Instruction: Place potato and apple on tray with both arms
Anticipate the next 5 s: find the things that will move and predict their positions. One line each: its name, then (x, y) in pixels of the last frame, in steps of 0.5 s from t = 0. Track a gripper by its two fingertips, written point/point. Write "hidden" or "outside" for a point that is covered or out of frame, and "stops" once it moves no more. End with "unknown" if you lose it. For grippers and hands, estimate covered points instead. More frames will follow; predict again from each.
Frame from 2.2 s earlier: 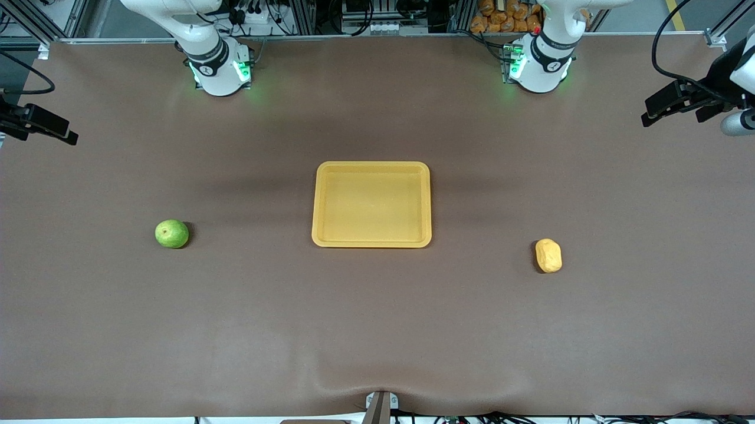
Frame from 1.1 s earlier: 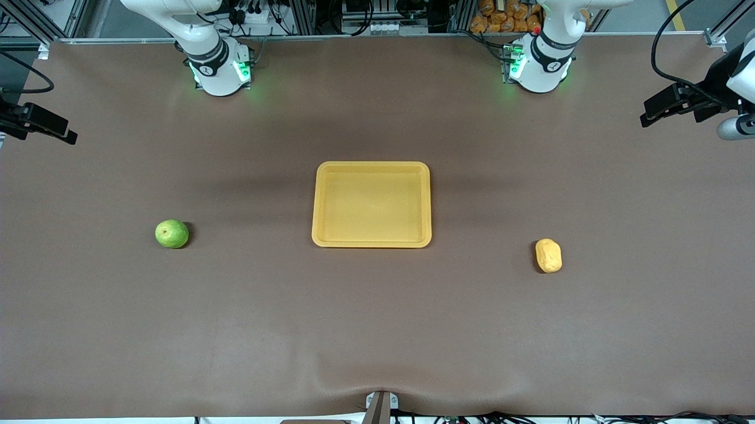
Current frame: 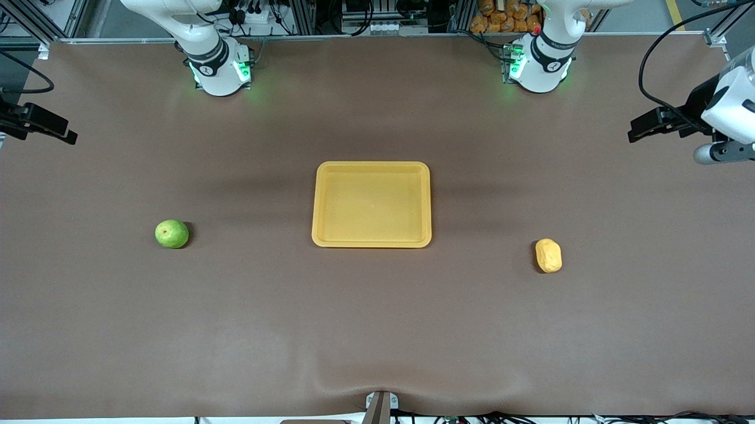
robot's left gripper: (635, 141)/(682, 136) (624, 160)/(669, 155) (614, 176)/(656, 170) (611, 187)/(651, 180) (604, 197)/(642, 190) (597, 211)/(634, 203) (586, 222)/(620, 214) (555, 240)/(586, 233) (546, 246)/(576, 240) (543, 255)/(568, 251) (544, 259)/(562, 256)
robot's right gripper: (28, 135)/(74, 139) (27, 135)/(73, 139) (26, 135)/(72, 139) (27, 135)/(73, 140) (39, 160)/(83, 165) (53, 183)/(96, 187) (44, 206)/(86, 212) (63, 243)/(103, 249) (92, 253)/(129, 255) (106, 257)/(142, 252) (133, 256)/(166, 246)

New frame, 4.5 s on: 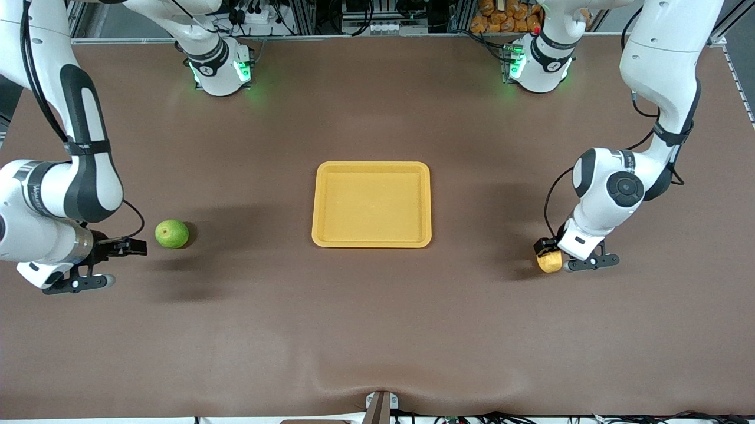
green apple: (172, 233) (172, 233) (172, 233) (173, 233) (173, 233) (179, 232) (187, 230) (204, 225) (249, 212) (295, 199) (327, 192)
yellow potato: (549, 256) (541, 261) (529, 263) (490, 245) (451, 227) hidden hidden hidden hidden (413, 206) (413, 206)
robot's left gripper: (543, 255)/(568, 251) (544, 259)/(562, 256) (524, 262)/(542, 260) (501, 255)/(520, 253) (448, 231)/(468, 229) (418, 216)/(437, 215) (405, 206)/(423, 205) (401, 206)/(419, 205) (408, 206)/(426, 204) (399, 210)/(430, 207) (427, 214)/(463, 208)
robot's right gripper: (107, 257)/(143, 252) (134, 256)/(167, 245) (145, 248)/(176, 238) (150, 241)/(180, 233) (154, 237)/(183, 229) (155, 240)/(180, 232) (151, 243)/(176, 235) (185, 227)/(210, 222) (235, 209)/(258, 205) (279, 200)/(303, 199) (316, 191)/(341, 192)

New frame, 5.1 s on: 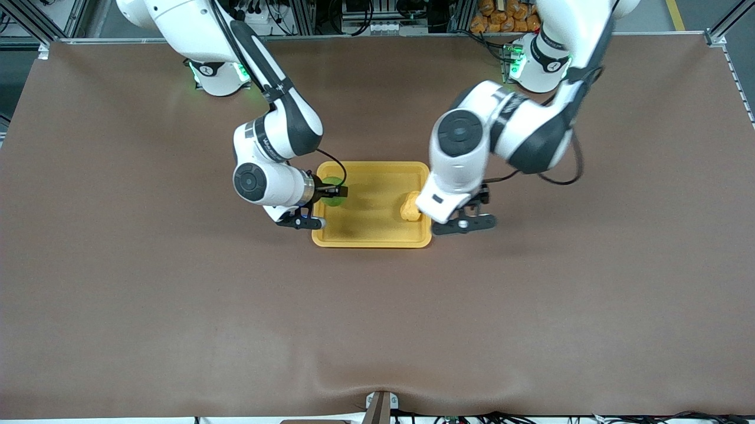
robot's left gripper: (435, 213)/(472, 207) (500, 202)/(543, 197) (574, 178)/(621, 174) (634, 155)/(682, 147) (654, 140)/(704, 134) (653, 139)/(703, 134) (641, 124)/(695, 123) (653, 119)/(708, 116) stops
robot's right gripper: (319, 190)/(343, 192) (320, 195)/(345, 197) (320, 197)/(345, 199) (320, 197)/(346, 199) (301, 202)/(330, 206) (203, 208)/(232, 214) (124, 190)/(159, 196) (72, 172)/(113, 175) (47, 150)/(90, 153) (49, 144)/(93, 147) (45, 143)/(91, 146)

